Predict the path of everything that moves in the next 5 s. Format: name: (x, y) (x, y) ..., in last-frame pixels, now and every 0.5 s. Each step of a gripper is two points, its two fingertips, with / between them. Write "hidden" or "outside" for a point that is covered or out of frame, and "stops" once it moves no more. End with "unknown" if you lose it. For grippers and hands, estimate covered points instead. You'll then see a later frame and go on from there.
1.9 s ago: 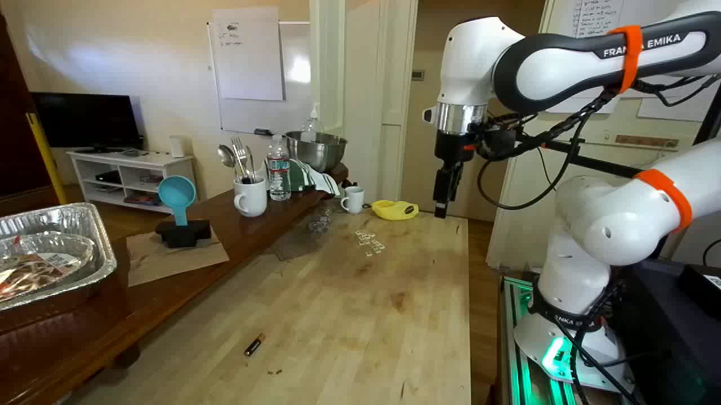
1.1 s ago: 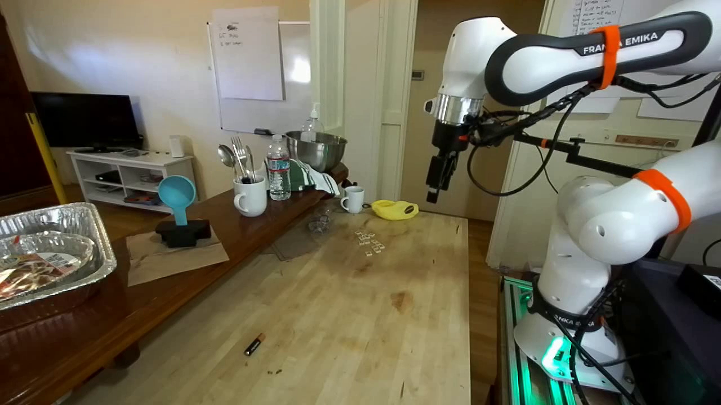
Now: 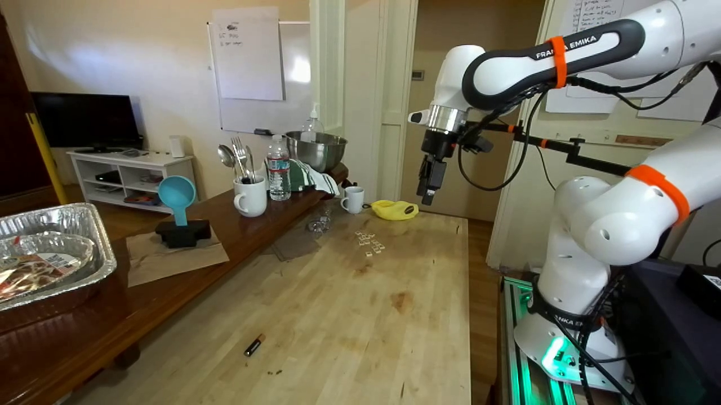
gripper: (420, 196)/(426, 205) (412, 195)/(414, 205) (399, 210)/(398, 221) (394, 226)/(392, 236) (388, 237)/(388, 239) (382, 240)/(382, 240) (380, 247)/(380, 247) (377, 250)/(377, 250) (378, 250)/(377, 250) (381, 254)/(381, 254) (376, 258)/(376, 258)

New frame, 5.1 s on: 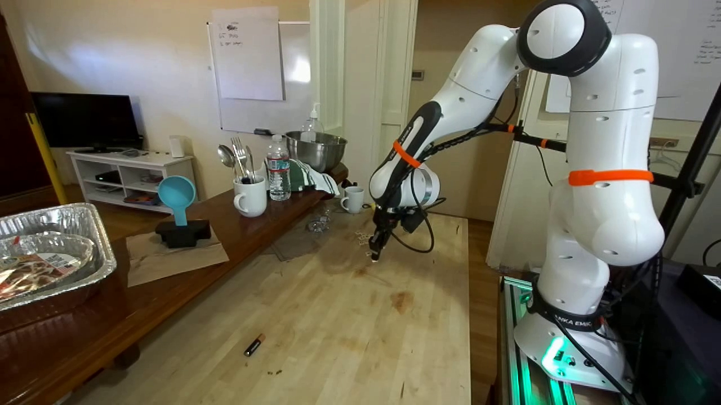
gripper: (375, 259)/(375, 259) (369, 262)/(369, 262) (363, 264)/(362, 264) (362, 260)/(361, 260) (363, 244)/(363, 245) (372, 240)/(372, 240) (375, 240)/(375, 240) (375, 241)/(375, 242) (373, 244)/(373, 244) (372, 245)/(372, 245) (367, 246)/(366, 246)

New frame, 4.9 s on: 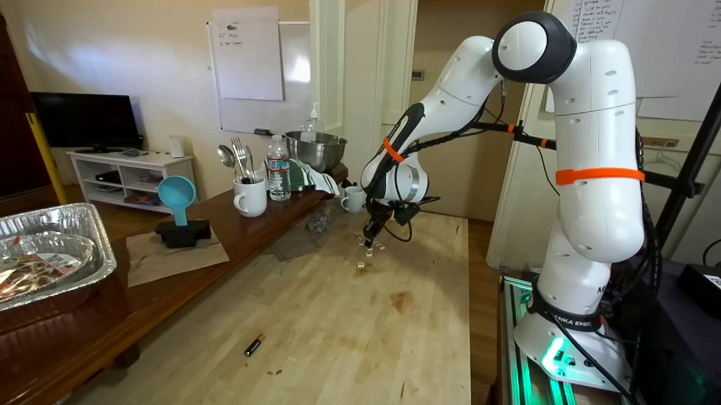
small white letter tile: (370, 250) (360, 252) (359, 253) (359, 258) stops
gripper: (368, 245)/(368, 246) (359, 247)/(359, 248) (359, 249)/(359, 249) (359, 254)/(359, 254) (360, 257)/(360, 257) (360, 259)/(360, 259) (361, 259)/(361, 259) (360, 252)/(360, 252) (364, 246)/(364, 246) (367, 249)/(367, 249) (370, 251)/(370, 252)

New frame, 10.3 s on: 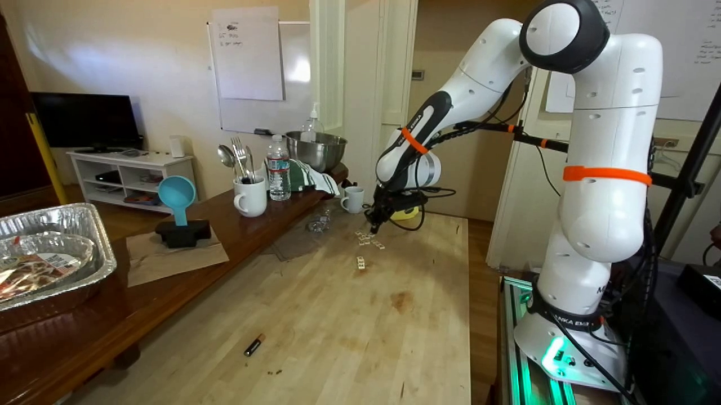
small white letter tile: (374, 242) (374, 242) (374, 242) (374, 242) (371, 244) (367, 247) (364, 251) (361, 254) stops
gripper: (374, 233)/(374, 233) (377, 234)/(376, 234) (372, 237)/(372, 237) (372, 239)/(372, 239) (369, 241)/(368, 241) (365, 245)/(365, 245) (362, 248)/(362, 248) (359, 251)/(359, 251) stops

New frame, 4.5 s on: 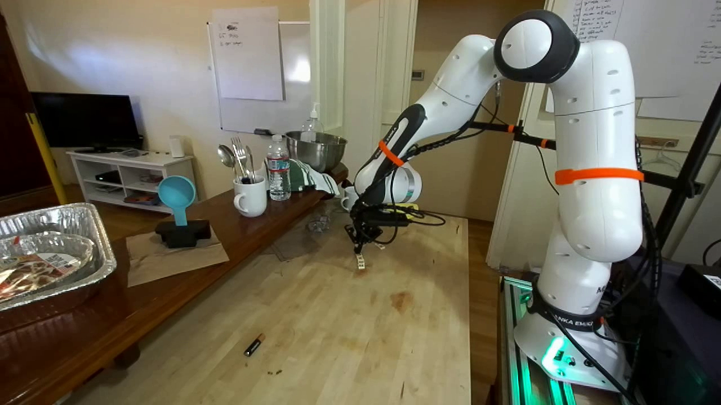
gripper: (357, 252)/(357, 252) (358, 253)/(357, 253) (358, 254)/(358, 254) (358, 254)/(358, 254) (357, 252)/(357, 252) (356, 245)/(356, 245) (362, 234)/(361, 234) (361, 230)/(361, 230) (357, 236)/(357, 236) (356, 242)/(356, 242) (356, 243)/(356, 243)

